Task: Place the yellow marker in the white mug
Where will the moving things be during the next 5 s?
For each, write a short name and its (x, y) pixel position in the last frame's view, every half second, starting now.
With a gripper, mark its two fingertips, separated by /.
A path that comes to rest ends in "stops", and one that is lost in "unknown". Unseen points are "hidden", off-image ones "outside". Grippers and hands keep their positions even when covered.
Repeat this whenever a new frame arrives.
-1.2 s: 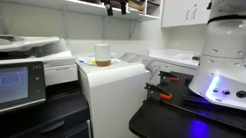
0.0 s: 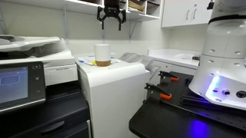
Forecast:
yellow marker: (102, 61) (102, 61) (102, 61) (102, 61) (102, 61) (102, 61) (102, 61) (102, 61) (102, 61) hidden (108, 49)
gripper: (119, 31)/(103, 29) (115, 37)/(101, 35) (115, 44)/(104, 41) (113, 53)/(106, 51) (109, 53)/(103, 51) (110, 53)/(104, 51) (112, 57)/(104, 54) (111, 60)/(103, 58) (108, 62)/(104, 60) (109, 58)/(107, 58) (112, 50)/(110, 49)

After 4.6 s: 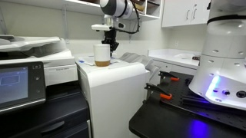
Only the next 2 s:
yellow marker: hidden (108, 49) (113, 38) (112, 30) (106, 39)
gripper: (110, 57)/(108, 56) (112, 48)/(110, 47) (118, 35)/(116, 35) (118, 26)/(116, 26) (112, 34)/(110, 35)

